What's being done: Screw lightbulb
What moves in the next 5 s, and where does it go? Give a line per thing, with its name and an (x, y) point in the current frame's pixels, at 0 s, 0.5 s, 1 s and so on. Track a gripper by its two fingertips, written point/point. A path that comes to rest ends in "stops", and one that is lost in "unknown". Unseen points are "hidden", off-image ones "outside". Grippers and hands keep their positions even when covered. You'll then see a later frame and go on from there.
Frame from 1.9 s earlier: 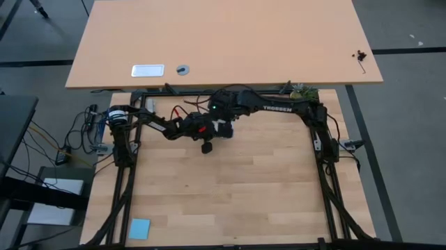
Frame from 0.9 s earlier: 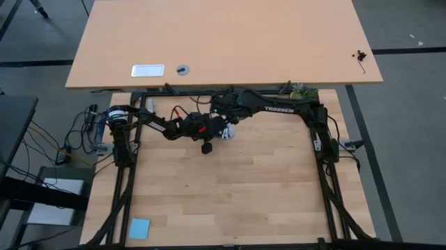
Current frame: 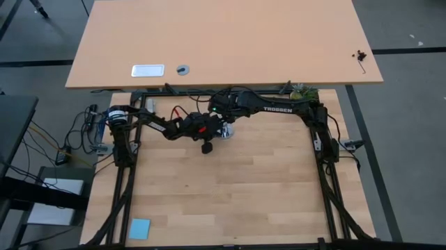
robot's right gripper: (217, 122)/(228, 116) (217, 118)/(228, 113) (219, 115)/(224, 106) (218, 119)/(219, 111) (220, 121)/(221, 110) (219, 120)/(225, 111) (220, 120)/(226, 112) (222, 118)/(223, 109) (215, 119)/(216, 110) (218, 119)/(226, 112) (219, 118)/(228, 111)

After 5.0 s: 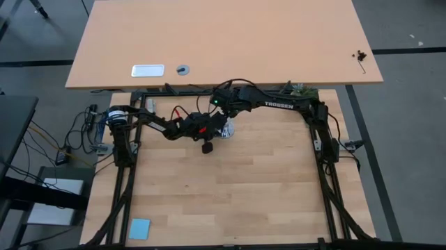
robot's right gripper: (219, 118)/(228, 111) (218, 120)/(218, 112) (216, 119)/(221, 112) (219, 119)/(230, 112) (220, 121)/(227, 114) (222, 123)/(222, 112) (221, 122)/(228, 110) (218, 122)/(229, 115) (222, 123)/(226, 114) (222, 122)/(222, 111) (218, 122)/(226, 112)

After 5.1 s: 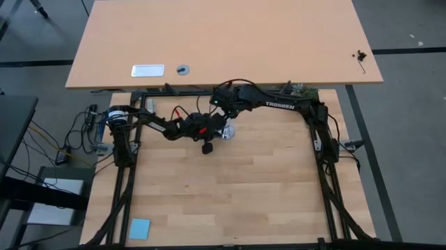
white lightbulb: (223, 124) (223, 124) (223, 124) (223, 124) (223, 124) (223, 124) (224, 122) (237, 112) (243, 127) (244, 127) (248, 127)
robot's right gripper: (218, 121)/(228, 112) (221, 121)/(228, 113) (224, 125)/(223, 113) (217, 120)/(223, 108) (219, 119)/(223, 106) (219, 124)/(221, 112) (220, 123)/(221, 112) (234, 111)/(237, 100) (237, 128)/(241, 121) (233, 126)/(240, 116) (247, 123)/(250, 114)

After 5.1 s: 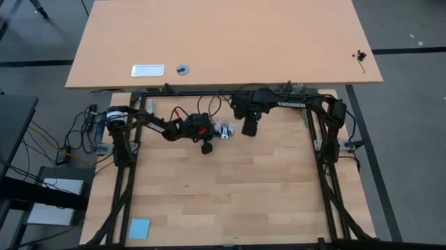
white lightbulb: (249, 127) (256, 131) (264, 135) (266, 142) (265, 149) (263, 155) (257, 160) (249, 161) (245, 161) (249, 160) (255, 159)
robot's left gripper: (220, 134)/(220, 134) (219, 134)/(220, 134) (221, 135)/(221, 135) (222, 133)/(222, 133) (220, 129)/(220, 129) (215, 128)/(216, 128) (209, 131)/(209, 131) (198, 129)/(198, 129) (189, 130)/(189, 130) (189, 130)/(189, 130) (183, 130)/(183, 130)
robot's right gripper: (248, 124)/(250, 117) (243, 129)/(243, 129) (238, 130)/(238, 130) (242, 138)/(242, 138) (252, 140)/(252, 140) (261, 136)/(261, 136) (263, 137)/(263, 137) (267, 137)/(267, 137) stops

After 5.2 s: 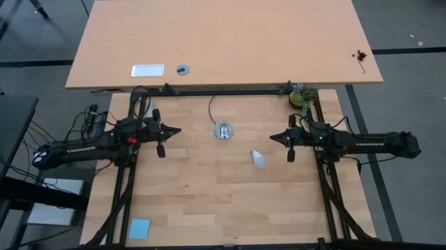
white lightbulb: (258, 159) (263, 156) (263, 157) (257, 159) (251, 161) (247, 161) (248, 161) (253, 161) (258, 160) stops
robot's left gripper: (181, 130)/(181, 130) (178, 132)/(178, 132) (171, 131)/(171, 131) (173, 132)/(173, 132) (173, 132)/(174, 132) stops
robot's right gripper: (270, 137)/(270, 137) (270, 138)/(270, 138) (271, 137)/(271, 137) (275, 137)/(275, 137) (279, 131)/(279, 131) (280, 127)/(280, 127) stops

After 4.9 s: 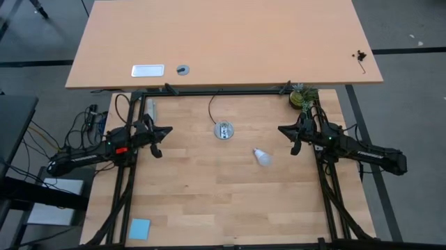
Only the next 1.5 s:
white lightbulb: (262, 158) (259, 159) (253, 160) (249, 161)

